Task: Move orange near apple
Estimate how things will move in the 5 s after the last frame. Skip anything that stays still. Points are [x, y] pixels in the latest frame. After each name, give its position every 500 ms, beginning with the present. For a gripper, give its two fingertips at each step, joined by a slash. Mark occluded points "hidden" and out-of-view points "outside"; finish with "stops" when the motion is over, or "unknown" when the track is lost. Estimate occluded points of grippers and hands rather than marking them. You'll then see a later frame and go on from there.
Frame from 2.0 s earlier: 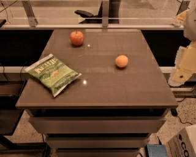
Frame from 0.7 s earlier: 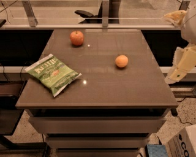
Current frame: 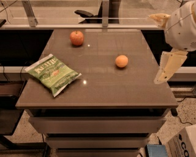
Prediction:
robot gripper: [156, 82]/[149, 17] [152, 84]/[139, 20] [148, 83]/[130, 24] [146, 81]/[123, 26] [143, 79]/[119, 29] [139, 78]/[115, 31] [136, 78]/[112, 34] [134, 79]/[110, 37] [132, 78]/[109, 37] [129, 77]/[108, 38] [128, 77]/[108, 40]

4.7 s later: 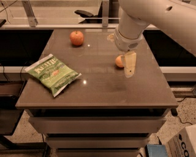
orange: [122, 61] [122, 61] [122, 61] [122, 61] [122, 61] [122, 61] [122, 63] [122, 63] [121, 61] [122, 59] [122, 57]
robot gripper: [128, 77]/[108, 38] [128, 78]/[109, 41] [129, 78]/[110, 43] [129, 79]/[110, 45] [129, 80]/[111, 47] [129, 80]/[114, 50] [128, 77]/[117, 55] [125, 71]/[118, 58] [124, 68]/[117, 56] [125, 66]/[118, 54] [124, 64]/[118, 52]

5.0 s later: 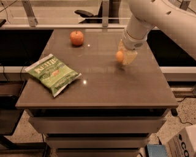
orange: [122, 57] [121, 52] [118, 48] [113, 45] [109, 43] [106, 42] [101, 40] [98, 40] [95, 39] [92, 38] [89, 37]
robot gripper: [124, 64]/[118, 52] [123, 60]/[117, 48] [121, 55]/[115, 43] [115, 52]/[109, 40] [111, 51]/[106, 38] [108, 49]/[103, 37] [103, 48]/[98, 35] [100, 47]/[95, 35] [97, 47]/[92, 34] [94, 46]/[89, 33] [90, 45]/[85, 32]

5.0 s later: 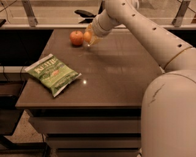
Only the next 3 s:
orange: [89, 37] [86, 37] [85, 38] [84, 38] [84, 39] [85, 41] [86, 42]
robot gripper: [90, 45]/[85, 32] [88, 45]/[83, 32] [86, 46]/[81, 33] [85, 46]/[81, 33] [86, 48]/[81, 30] [88, 50]/[80, 24] [89, 52]/[80, 19]

